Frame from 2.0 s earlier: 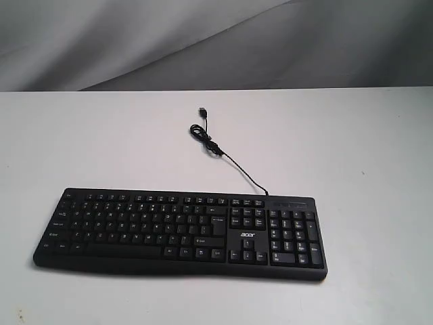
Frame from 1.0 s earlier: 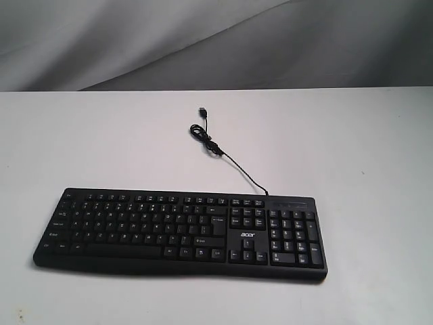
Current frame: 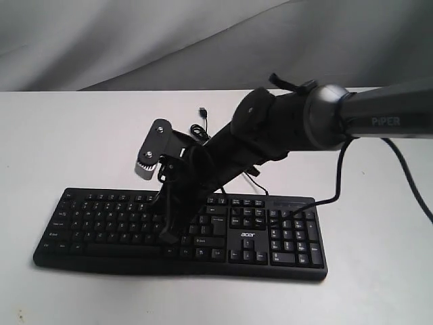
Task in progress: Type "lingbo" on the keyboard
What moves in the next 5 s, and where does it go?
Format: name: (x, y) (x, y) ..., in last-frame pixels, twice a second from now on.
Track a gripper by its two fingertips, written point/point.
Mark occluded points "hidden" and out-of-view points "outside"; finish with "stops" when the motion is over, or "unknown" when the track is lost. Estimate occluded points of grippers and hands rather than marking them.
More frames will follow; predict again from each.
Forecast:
robot's right gripper: (157, 210)/(157, 210) (162, 218)/(162, 218) (161, 228)/(161, 228) (163, 227)/(163, 227) (164, 230)/(164, 230) (147, 205)/(147, 205) (148, 214)/(148, 214) (152, 217)/(152, 217) (137, 216)/(137, 216) (131, 234)/(131, 234) (132, 236)/(132, 236)

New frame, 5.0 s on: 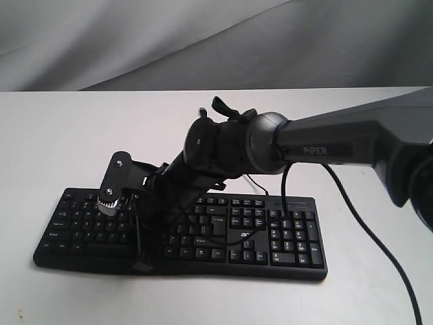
robot's right gripper: (132, 236)/(132, 236) (129, 228)/(129, 228) (116, 219)/(116, 219) (116, 222)/(116, 222) (117, 224)/(117, 224) (115, 232)/(115, 232) (119, 237)/(119, 237) (150, 202)/(150, 202) (160, 207)/(160, 207) (161, 213)/(161, 213) (163, 212)/(163, 212)

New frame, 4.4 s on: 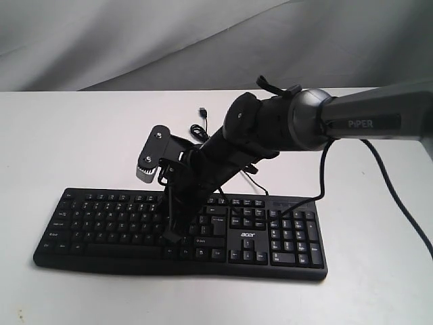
robot's right gripper: (161, 212)/(161, 212) (163, 213)/(163, 213) (164, 211)/(164, 211) (165, 214)/(165, 214) (165, 215)/(165, 215) (164, 217)/(164, 217) (159, 207)/(159, 207) (181, 95)/(181, 95) outside outside outside

